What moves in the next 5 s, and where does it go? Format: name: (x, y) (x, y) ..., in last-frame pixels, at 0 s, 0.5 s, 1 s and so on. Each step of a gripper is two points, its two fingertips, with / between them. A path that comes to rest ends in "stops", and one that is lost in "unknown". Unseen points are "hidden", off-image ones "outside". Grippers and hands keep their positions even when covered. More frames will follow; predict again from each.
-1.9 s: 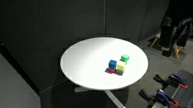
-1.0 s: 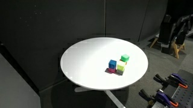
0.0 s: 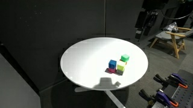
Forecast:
gripper: (146, 36)/(138, 39) (138, 39)/(131, 42) (138, 41)/(131, 44) (137, 45)/(131, 49) (138, 48)/(131, 53) (138, 48)/(131, 53) (134, 50)/(128, 55) (131, 54)/(125, 59) (130, 56)/(124, 61) (127, 57)/(122, 62) (126, 59)/(121, 64)

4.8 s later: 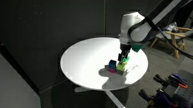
lime green block: (121, 66) (121, 66) (121, 66) (121, 66) (121, 66) (122, 66) (123, 63) (125, 59) (127, 55) (128, 53) (128, 53)
gripper: (126, 58)/(121, 63) (125, 60)/(121, 65) (126, 60)/(120, 65) (126, 61)/(121, 66) (125, 62)/(121, 66) (125, 62)/(122, 66) (126, 60)/(123, 64) (128, 56)/(124, 59) (131, 52)/(127, 54) stops

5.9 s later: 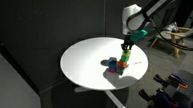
gripper: (130, 50)/(126, 53) (131, 50)/(125, 53) (132, 49)/(125, 53) (131, 48)/(125, 52) (129, 49)/(124, 53) (126, 51)/(122, 56) (125, 53)/(121, 58) (125, 53)/(121, 59) (125, 53)/(120, 59) (122, 53)/(118, 58) (120, 54)/(115, 60)

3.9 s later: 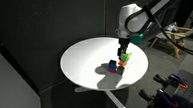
gripper: (125, 53)/(121, 59) (123, 53)/(119, 58) (120, 54)/(115, 59) (118, 56)/(114, 62) (117, 57)/(113, 63) (116, 57)/(111, 62) (116, 58)/(111, 63) (116, 58)/(111, 64) (116, 59)/(112, 64) (115, 60)/(113, 64) (114, 59)/(112, 62)

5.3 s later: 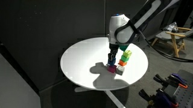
blue block: (112, 61) (113, 60) (115, 60) (119, 62) (121, 63) (123, 64) (124, 64) (126, 67) (129, 71) stops
gripper: (114, 58)/(112, 61) (116, 57)/(113, 60) (118, 57)/(115, 60) (122, 58)/(119, 61) (125, 60)/(122, 63) (126, 60)/(124, 64) (126, 60)/(124, 64) (126, 61)/(125, 65) (127, 59)/(124, 65) (127, 58)/(124, 65) (126, 54)/(122, 60)

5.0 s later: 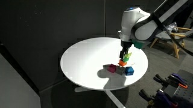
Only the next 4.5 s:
gripper: (126, 54)/(122, 60) (128, 50)/(122, 55) (131, 48)/(123, 52) (131, 48)/(123, 51) (132, 48)/(123, 50) (133, 47)/(125, 49) (133, 47)/(125, 49) (132, 48)/(125, 51) (131, 49)/(125, 52) (131, 50)/(125, 53)

